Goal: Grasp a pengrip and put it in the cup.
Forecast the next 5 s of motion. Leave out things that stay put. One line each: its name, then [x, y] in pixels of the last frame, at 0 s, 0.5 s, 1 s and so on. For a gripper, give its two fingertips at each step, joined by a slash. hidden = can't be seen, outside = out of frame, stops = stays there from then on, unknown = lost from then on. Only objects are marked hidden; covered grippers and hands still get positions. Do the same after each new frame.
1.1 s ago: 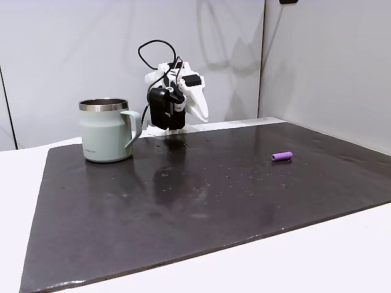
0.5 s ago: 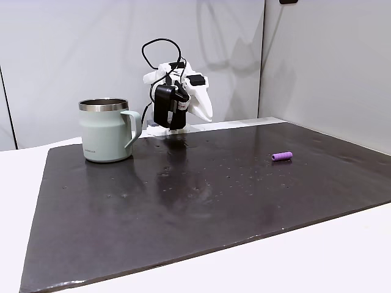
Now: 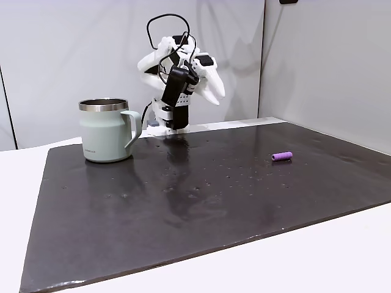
purple pen grip: [282, 156] [282, 156] [282, 156] [282, 156] [279, 154] [283, 137] [289, 96] [227, 55] hidden hidden hidden
white robot gripper: [223, 96]/[218, 104] [247, 79]/[238, 89] [281, 99]/[268, 102] [294, 136]/[278, 133] [287, 155]/[276, 149] [289, 139]/[282, 134] [295, 96]/[287, 94] [232, 54]/[226, 54] [166, 46]/[169, 50] [126, 53]/[141, 63] [85, 60]/[114, 75]

